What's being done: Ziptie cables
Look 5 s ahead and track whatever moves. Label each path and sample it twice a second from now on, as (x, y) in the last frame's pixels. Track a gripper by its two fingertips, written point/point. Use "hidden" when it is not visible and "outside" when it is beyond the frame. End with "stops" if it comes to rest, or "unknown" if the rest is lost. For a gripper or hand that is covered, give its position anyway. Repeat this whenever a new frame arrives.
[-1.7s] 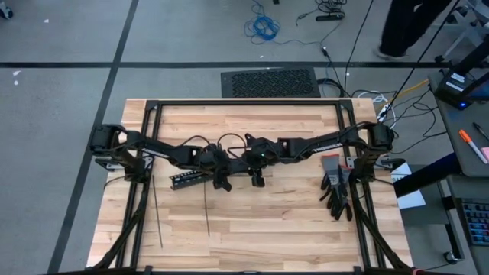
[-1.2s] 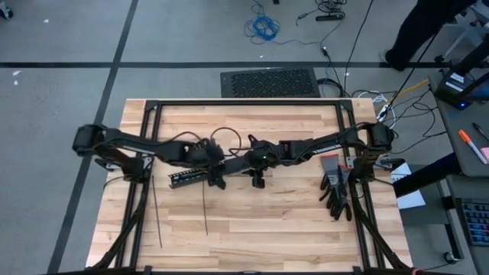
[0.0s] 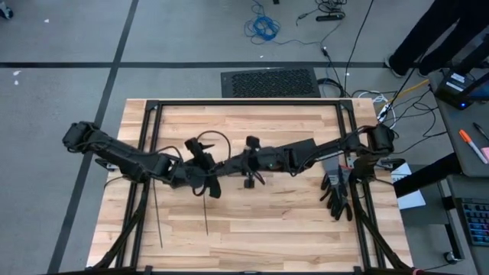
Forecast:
robot's left gripper: (215, 146)/(222, 162) (207, 132)/(216, 145) (213, 126)/(221, 140) (210, 131)/(218, 144) (215, 134)/(223, 147) (208, 143)/(214, 157) (209, 145)/(214, 159) (215, 154)/(218, 169) (221, 164)/(222, 179) (219, 158)/(223, 172) (219, 155)/(223, 169)
robot's right gripper: (230, 165)/(230, 159) (234, 147)/(235, 141) (228, 140)/(230, 134) (229, 137)/(231, 131) (234, 127)/(237, 123) (230, 135)/(231, 129) (237, 153)/(238, 147) (237, 159)/(237, 154) (234, 164)/(234, 160) stops

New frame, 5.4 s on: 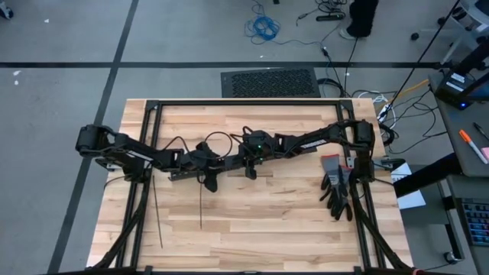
robot's left gripper: (220, 157)/(224, 171) (221, 158)/(223, 169) (220, 159)/(223, 170) (220, 158)/(223, 169) (216, 157)/(219, 169) (210, 159)/(213, 171) (211, 159)/(214, 168) (212, 159)/(215, 169) stops
robot's right gripper: (232, 163)/(232, 159) (231, 163)/(231, 160) (229, 159)/(229, 159) (222, 161)/(222, 161) stops

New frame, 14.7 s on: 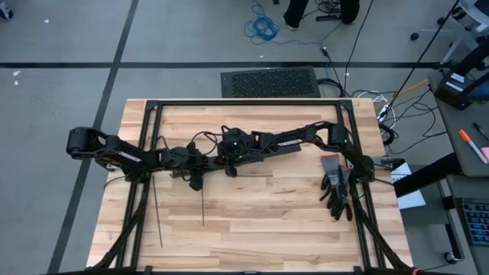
robot's left gripper: (212, 160)/(214, 170) (213, 161)/(214, 174) (207, 160)/(209, 173) (203, 160)/(206, 173) (204, 160)/(207, 172) (205, 158)/(208, 171) (207, 160)/(210, 173) (208, 162)/(210, 171) (208, 162)/(210, 171) (207, 166)/(209, 177) (206, 166)/(207, 177)

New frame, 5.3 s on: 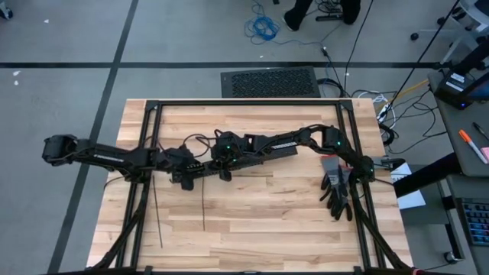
robot's left gripper: (201, 164)/(203, 176) (203, 164)/(205, 175) (203, 164)/(204, 174) (203, 164)/(204, 174) (202, 166)/(204, 175) (204, 163)/(205, 173) (194, 151)/(197, 162) (175, 163)/(182, 171) (165, 166)/(173, 172) (176, 172)/(186, 177) (198, 171)/(206, 177)
robot's right gripper: (212, 167)/(212, 167) (212, 167)/(212, 167) (211, 168)/(211, 168) (209, 168)/(209, 168) (209, 168)/(209, 168) (210, 167)/(210, 163) (226, 157)/(226, 150) (252, 153)/(253, 148) (263, 147)/(264, 143) stops

